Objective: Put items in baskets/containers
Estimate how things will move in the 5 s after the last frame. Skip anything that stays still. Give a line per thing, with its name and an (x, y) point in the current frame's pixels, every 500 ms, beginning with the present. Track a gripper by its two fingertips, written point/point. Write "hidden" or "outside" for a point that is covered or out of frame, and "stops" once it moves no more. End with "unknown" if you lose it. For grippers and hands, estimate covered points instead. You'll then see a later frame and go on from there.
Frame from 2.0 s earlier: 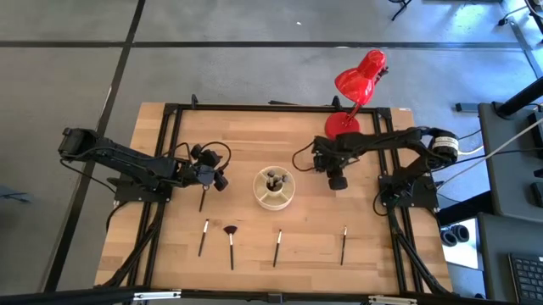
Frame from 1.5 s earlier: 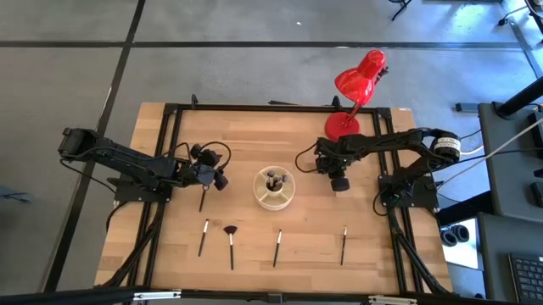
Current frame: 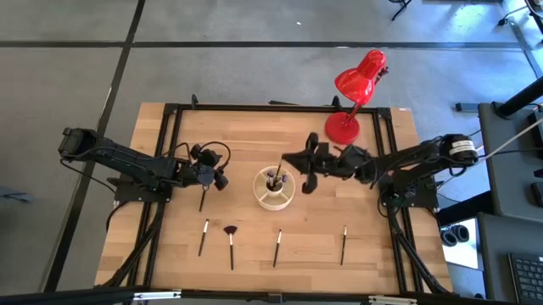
slim black makeup brush: (344, 246) (344, 246) (344, 246) (344, 246) (344, 246) (344, 246) (352, 249) (317, 194) (293, 185) (274, 179) (273, 181)
robot's left gripper: (223, 157)/(228, 163) (223, 157)/(229, 163) (225, 160)/(230, 167) (224, 159)/(229, 166) (224, 159)/(229, 166) (224, 158)/(229, 165) (224, 158)/(229, 165) (227, 157)/(232, 164) (233, 154)/(237, 161) (233, 153)/(237, 160) (234, 158)/(238, 165)
robot's right gripper: (283, 156)/(283, 156) (276, 168)/(277, 164) (292, 160)/(296, 155) (340, 205)/(344, 203) (341, 226)/(345, 225) (343, 232)/(348, 230) (341, 232)/(341, 232) (316, 180)/(316, 180) (289, 156)/(289, 156) (272, 166)/(274, 164) (278, 164)/(284, 159)

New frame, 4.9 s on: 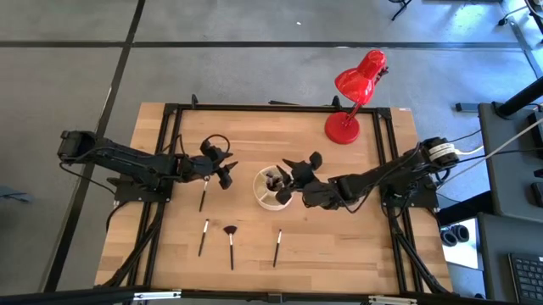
slim black makeup brush: (204, 194) (204, 194) (203, 194) (219, 191) (235, 187) (241, 180) (229, 175) (230, 171) (231, 167) (247, 156) (281, 171)
robot's left gripper: (234, 155)/(238, 162) (205, 173)/(211, 177) (202, 178)/(206, 180) (210, 181)/(210, 181) (243, 177)/(243, 177) (244, 163)/(244, 163) (238, 163)/(242, 166) (227, 166)/(229, 168) (234, 161)/(234, 161) (252, 150)/(253, 150) (294, 165)/(294, 165)
robot's right gripper: (277, 164)/(283, 159) (286, 163)/(291, 157) (285, 166)/(290, 159) (285, 170)/(290, 164) (297, 174)/(302, 168) (300, 175)/(305, 169) (299, 173)/(304, 167) (299, 173)/(304, 167) (300, 173)/(305, 167) (308, 164)/(313, 159) (313, 160)/(318, 154)

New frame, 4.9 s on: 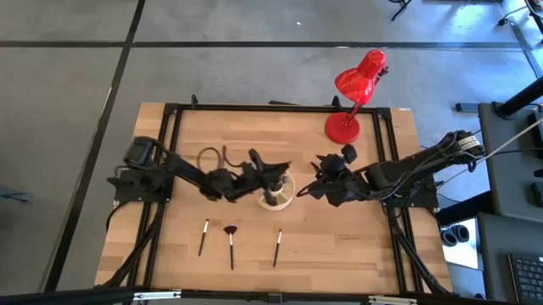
slim black makeup brush: (204, 238) (204, 238) (204, 238) (204, 238) (204, 238) (204, 238) (204, 238) (204, 238) (204, 238) (197, 233) (228, 208)
robot's left gripper: (288, 164)/(288, 164) (287, 159)/(288, 160) (285, 162)/(287, 164) (269, 170)/(273, 174) (243, 205)/(246, 210) (275, 222)/(276, 227) (217, 220)/(220, 223) (204, 214)/(210, 218) (201, 219)/(206, 221) (206, 215)/(207, 215) (239, 192)/(239, 193)
robot's right gripper: (311, 162)/(316, 156) (320, 158)/(326, 152) (320, 160)/(326, 154) (320, 165)/(326, 159) (316, 169)/(321, 163) (314, 169)/(319, 163) (315, 170)/(319, 164) (314, 171)/(319, 165) (314, 172)/(319, 166) (314, 173)/(319, 166) (324, 175)/(329, 169)

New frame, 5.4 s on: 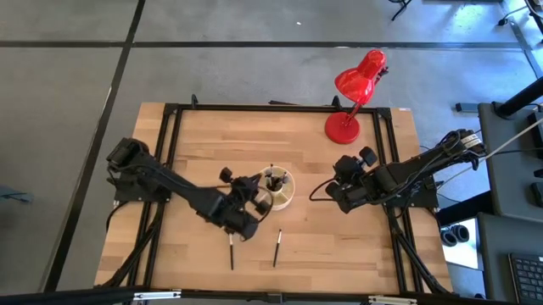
slim black makeup brush: (253, 188) (271, 172) (277, 175) (277, 175) (277, 175) (277, 175) (277, 175) (277, 175) (277, 175) hidden hidden
fan makeup brush: (231, 247) (231, 247) (231, 247) (231, 247) (231, 247) (231, 248) (232, 250) (242, 236) (267, 200) (278, 174) (280, 174)
robot's left gripper: (260, 175)/(261, 175) (275, 158)/(275, 158) (281, 163)/(282, 164) (282, 185)/(286, 191) (234, 220)/(238, 224) (224, 222)/(232, 226) (227, 231)/(231, 233) (237, 214)/(237, 214) (273, 182)/(273, 183) (281, 157)/(281, 157) (279, 161)/(280, 162)

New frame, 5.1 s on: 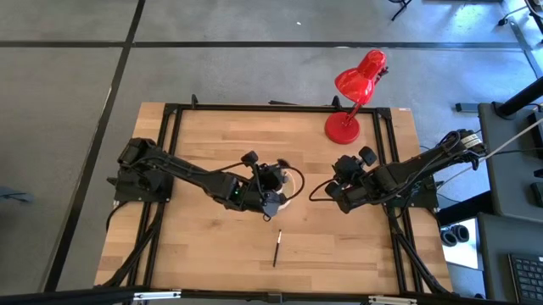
slim black makeup brush: (277, 248) (277, 248) (277, 248) (276, 240) (273, 218) (270, 196) (271, 184) (275, 177) hidden (274, 181) (274, 181)
robot's left gripper: (279, 163)/(280, 165) (284, 223)/(287, 229) (278, 230)/(282, 234) (278, 231)/(282, 235) (261, 226)/(262, 227) (273, 200)/(273, 201) (277, 157)/(278, 157) (280, 163)/(282, 164) (270, 161)/(275, 165) (242, 142)/(245, 144) (230, 130)/(231, 131)
robot's right gripper: (332, 166)/(337, 160) (333, 169)/(338, 163) (334, 171)/(339, 165) (336, 169)/(341, 163) (336, 166)/(341, 160) (336, 165)/(341, 160) (336, 165)/(341, 159) (336, 165)/(341, 159) (335, 164)/(341, 158) (299, 190)/(300, 182) (307, 176)/(307, 167)

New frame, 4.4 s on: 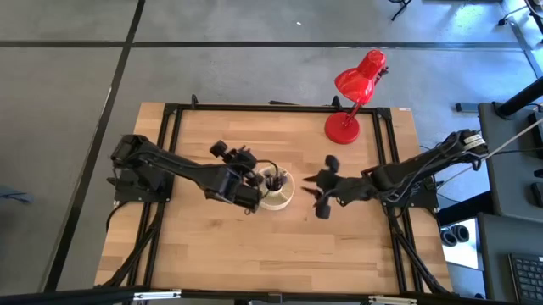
robot's left gripper: (246, 146)/(249, 149) (223, 128)/(225, 129) (247, 139)/(247, 139) (221, 137)/(221, 138) (216, 148)/(216, 148) (220, 154)/(220, 154) (214, 158)/(214, 158) (214, 149)/(214, 150) (215, 157)/(215, 158) (213, 153)/(213, 154) (213, 153)/(213, 154)
robot's right gripper: (302, 186)/(304, 179) (304, 181)/(303, 172) (326, 172)/(325, 165) (342, 174)/(341, 166) (339, 177)/(338, 170) stops

